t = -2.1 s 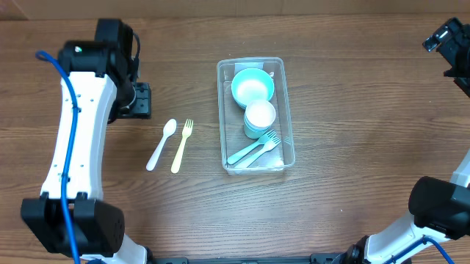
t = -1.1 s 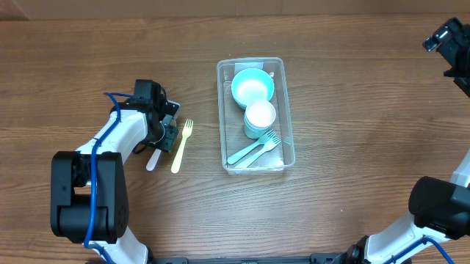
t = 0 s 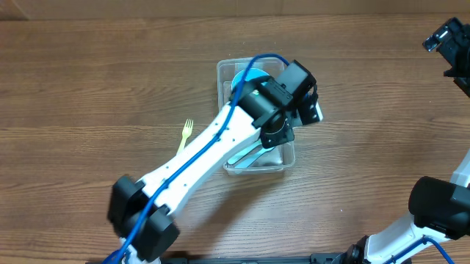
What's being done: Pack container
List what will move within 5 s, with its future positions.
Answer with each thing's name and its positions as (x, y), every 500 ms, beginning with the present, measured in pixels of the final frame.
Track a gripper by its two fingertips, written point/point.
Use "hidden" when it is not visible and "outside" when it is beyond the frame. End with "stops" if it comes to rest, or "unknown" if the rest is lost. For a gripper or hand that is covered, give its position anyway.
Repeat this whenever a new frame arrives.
yellow plastic fork: (182, 146) (182, 146) (182, 146) (182, 148) (182, 151) (181, 153) hidden hidden (258, 148) stops
robot's left gripper: (275, 127)/(275, 128) (256, 131)/(261, 147) (173, 119)/(187, 123) (178, 154)/(193, 155) (180, 141)/(189, 141) (183, 150)/(183, 150) (259, 111)/(260, 111) (263, 145)/(263, 145) (242, 106)/(258, 143) (90, 98)/(140, 95) (68, 105)/(120, 95)

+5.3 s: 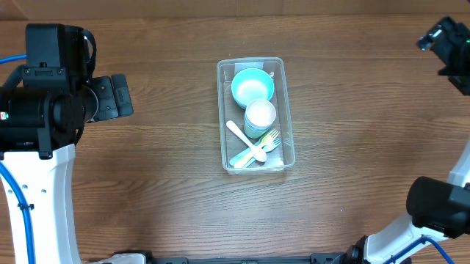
robot's left gripper: (68, 105)/(121, 95) (68, 105)/(121, 95) (68, 105)/(121, 95) (69, 105)/(121, 95) (69, 105)/(121, 94) (69, 105)/(121, 94) (68, 105)/(121, 95) (88, 116)/(136, 110) (120, 166)/(159, 163) stops
robot's right gripper: (418, 45)/(449, 76) (375, 36)/(423, 57) (404, 48)/(463, 61) (361, 142)/(404, 152) (352, 153)/(391, 162) (348, 151)/(385, 159) stops

